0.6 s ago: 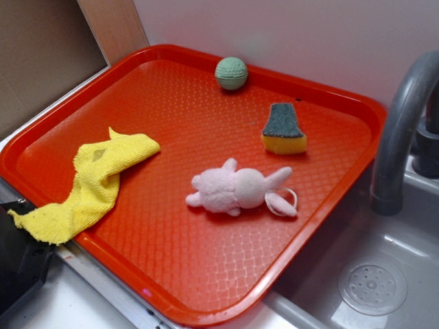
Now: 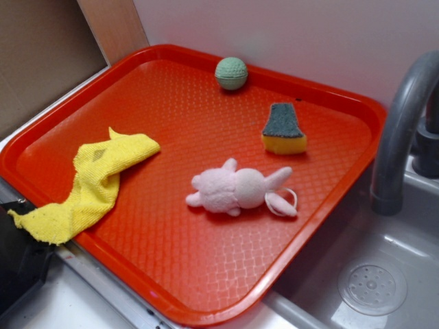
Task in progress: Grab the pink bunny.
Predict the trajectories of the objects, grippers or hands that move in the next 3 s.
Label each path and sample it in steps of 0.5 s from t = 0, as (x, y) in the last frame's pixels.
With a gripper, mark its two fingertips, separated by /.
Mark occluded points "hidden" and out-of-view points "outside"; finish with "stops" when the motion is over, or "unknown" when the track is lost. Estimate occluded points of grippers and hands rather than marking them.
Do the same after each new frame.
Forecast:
pink plush bunny: (239, 191) (239, 191) (239, 191) (241, 189) (244, 187) (203, 142) (178, 115)
robot's right gripper: outside/(2, 10) (98, 7)/(103, 27) (178, 59)/(190, 93) (216, 123)/(230, 162) (238, 171)/(248, 213) (213, 164)/(223, 194) (118, 56)/(143, 70)

